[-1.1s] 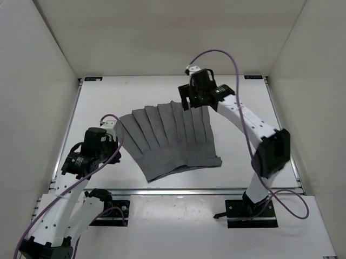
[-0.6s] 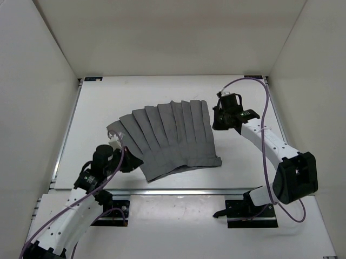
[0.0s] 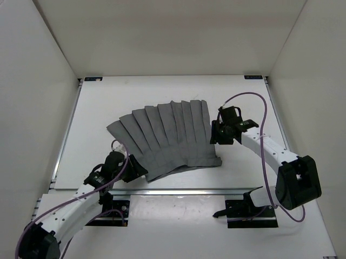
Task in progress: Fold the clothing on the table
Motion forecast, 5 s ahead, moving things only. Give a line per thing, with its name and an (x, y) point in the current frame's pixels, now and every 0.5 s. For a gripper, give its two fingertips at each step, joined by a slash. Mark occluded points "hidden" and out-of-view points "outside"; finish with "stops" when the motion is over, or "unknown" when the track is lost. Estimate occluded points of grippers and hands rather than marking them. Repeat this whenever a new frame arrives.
grey pleated skirt: (168, 139) (168, 138) (166, 136) (166, 133) (172, 115) (174, 101) (170, 97) (168, 104) (171, 132) (175, 138) (175, 140)
robot's left gripper: (141, 175)/(148, 171) (153, 178)/(154, 177) (146, 172)/(146, 172) (143, 172)/(143, 172) (132, 105)/(132, 105) (126, 79)/(126, 79) (130, 59)/(130, 59) (142, 145)/(142, 145) (142, 159)/(142, 159) (138, 153)/(138, 153) (138, 145)/(138, 145)
robot's right gripper: (212, 142)/(218, 142) (213, 144)/(222, 145) (212, 155)/(221, 156) (210, 161)/(211, 161) (212, 101)/(212, 101) (217, 76)/(217, 76) (216, 62)/(217, 62) (209, 132)/(209, 132) (211, 161)/(211, 161) (223, 156)/(223, 156) (222, 148)/(223, 148)

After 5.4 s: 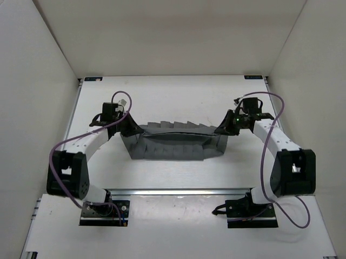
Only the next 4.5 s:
grey pleated skirt: (175, 141) (178, 138) (178, 138) (178, 138) (178, 137) (187, 133) (181, 133) (171, 134) (166, 135) (166, 134)
robot's left gripper: (142, 130)/(143, 130) (134, 120)/(141, 115) (132, 153)/(142, 148) (132, 158)/(141, 153) (135, 153)/(135, 153) (151, 146)/(151, 146) (152, 145)/(152, 145) (150, 145)/(150, 145) (148, 146)/(149, 145) (134, 144)/(143, 138)
robot's right gripper: (216, 131)/(217, 131) (217, 117)/(225, 121) (219, 150)/(230, 156) (218, 150)/(229, 157) (219, 152)/(219, 152) (231, 137)/(231, 137) (189, 126)/(189, 126) (158, 135)/(158, 135) (147, 142)/(151, 141) (161, 130)/(168, 125)

